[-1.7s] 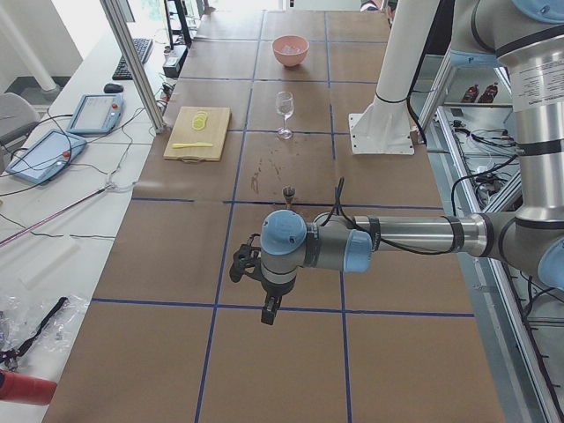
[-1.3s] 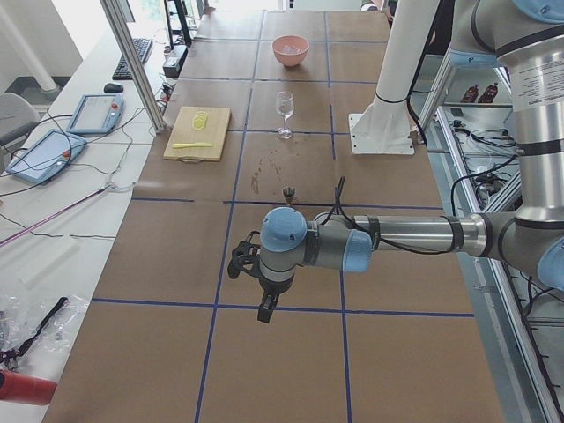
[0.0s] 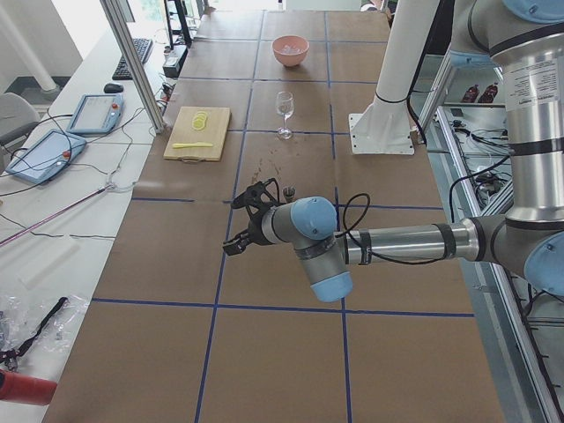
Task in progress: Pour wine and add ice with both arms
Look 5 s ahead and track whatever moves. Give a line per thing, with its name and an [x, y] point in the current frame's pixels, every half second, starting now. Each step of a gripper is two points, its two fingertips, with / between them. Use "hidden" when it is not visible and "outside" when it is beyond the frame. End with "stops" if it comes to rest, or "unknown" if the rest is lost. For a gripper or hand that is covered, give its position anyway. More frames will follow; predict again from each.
robot's left gripper: [226, 246]/[250, 227] [232, 217]/[253, 200] [246, 195]/[261, 177] [261, 193]/[272, 176] [279, 190]/[288, 174] [284, 199]/[292, 182] [285, 205]/[292, 188] [285, 211]/[291, 194] [285, 210]/[290, 195] [284, 207]/[287, 198] [284, 206]/[287, 199]

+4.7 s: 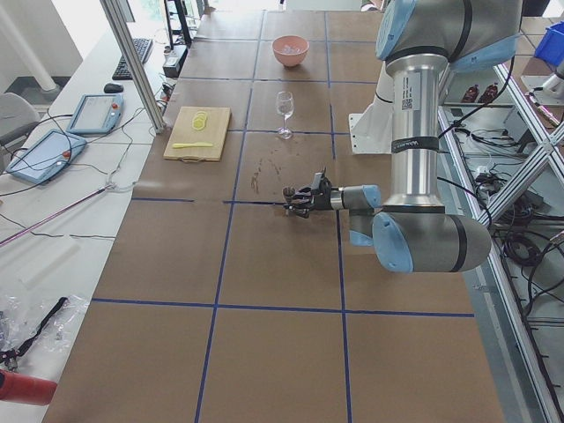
steel jigger: [289, 200] [288, 200] [287, 196] [286, 180] [284, 164] [283, 145] [281, 125] [280, 106] [278, 102] [277, 98] [277, 95]
robot's left gripper: [284, 206]/[287, 198] [284, 206]/[286, 199] [284, 204]/[285, 199] [283, 195]/[285, 192] [280, 173]/[283, 169] [275, 146]/[278, 143] [275, 118]/[277, 116] [275, 109]/[277, 107] [272, 103]/[274, 103] [271, 99]/[273, 101] [271, 96]/[273, 99]

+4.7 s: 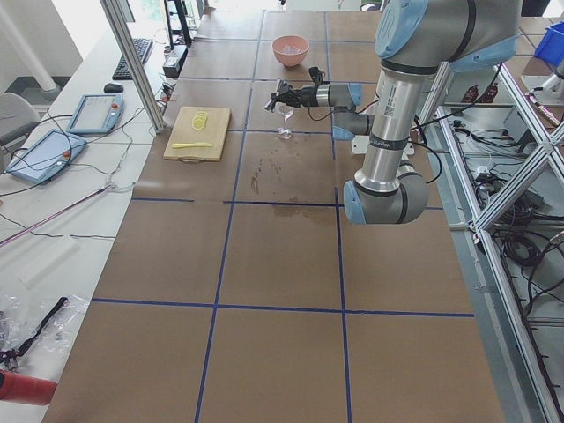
steel jigger: [276, 96] [277, 95] [279, 93] [281, 92] [280, 92] [279, 92] [282, 107] [288, 135] [291, 154] [294, 171] [292, 183]
robot's left gripper: [271, 97]/[273, 100] [272, 94]/[274, 98] [273, 93]/[274, 97] [275, 93]/[276, 97] [275, 88]/[276, 92] [274, 87]/[275, 91] [276, 105]/[277, 108] [283, 135]/[285, 137] [289, 157]/[293, 157] [289, 174]/[293, 172] [289, 187]/[291, 183]

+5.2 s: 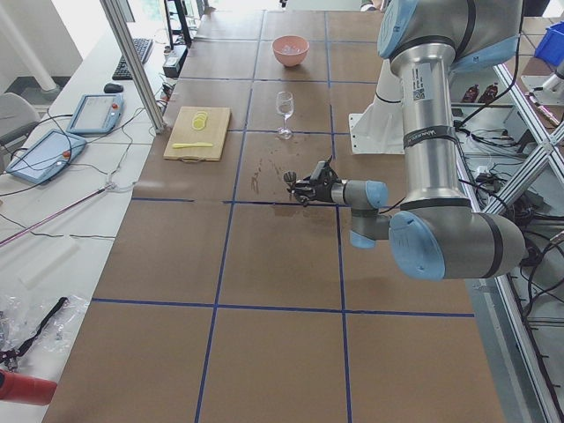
steel jigger: [291, 186] [286, 193] [283, 197] stops
robot's left gripper: [288, 189]/[290, 185] [283, 197]/[285, 193] [280, 202]/[281, 198] [280, 203]/[281, 199] [279, 202]/[281, 198] [279, 201]/[280, 197] [279, 201]/[281, 197] [279, 203]/[281, 199] [279, 206]/[282, 196] [277, 208]/[284, 189] [275, 195]/[281, 176]

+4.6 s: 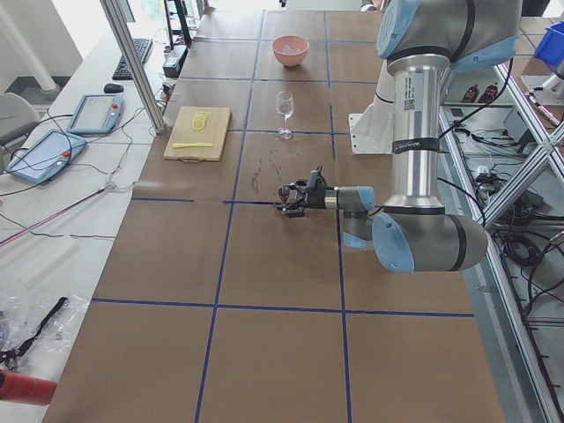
robot's left gripper: [277, 207]/[283, 188] [274, 193]/[280, 174] [253, 189]/[263, 171] [213, 204]/[228, 190] [194, 243]/[215, 225] [223, 298]/[235, 268] [247, 315]/[251, 283] [255, 305]/[257, 273] [253, 293]/[257, 262] stops
robot's right gripper: [284, 8]/[282, 4] [284, 8]/[282, 4] [284, 8]/[282, 4] [285, 8]/[283, 4] [285, 8]/[283, 4] [286, 8]/[284, 4] [285, 8]/[283, 4] [285, 14]/[282, 10] [286, 28]/[285, 23] [286, 42]/[286, 36] [286, 48]/[287, 41]

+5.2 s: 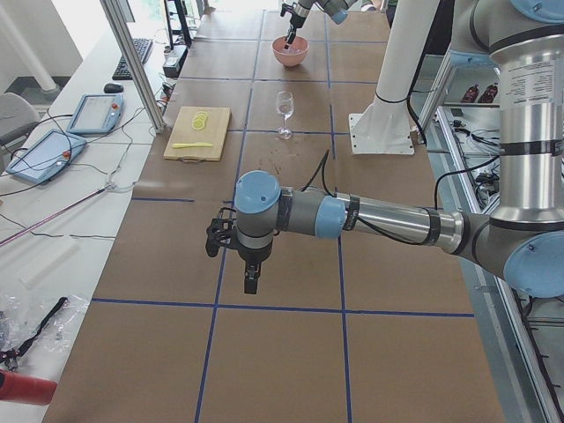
clear ice cube: [286, 48] [286, 48] [286, 47] [284, 48] [281, 49] [282, 56] [287, 72] [287, 87] [285, 91] [285, 95] [285, 109]
robot's left gripper: [251, 290]/[256, 259] [251, 290]/[256, 259] [251, 290]/[256, 259] [250, 290]/[255, 259] [251, 292]/[257, 262] [259, 301]/[272, 272] [266, 307]/[279, 277] stops
robot's right gripper: [287, 49]/[287, 42] [287, 50]/[288, 46] [287, 48]/[287, 46] [285, 42]/[284, 40] [281, 45]/[280, 44] [280, 54]/[280, 52] [288, 70]/[288, 68] [286, 85]/[285, 83] [283, 90]/[283, 87] [284, 93]/[284, 91] [286, 95]/[285, 86]

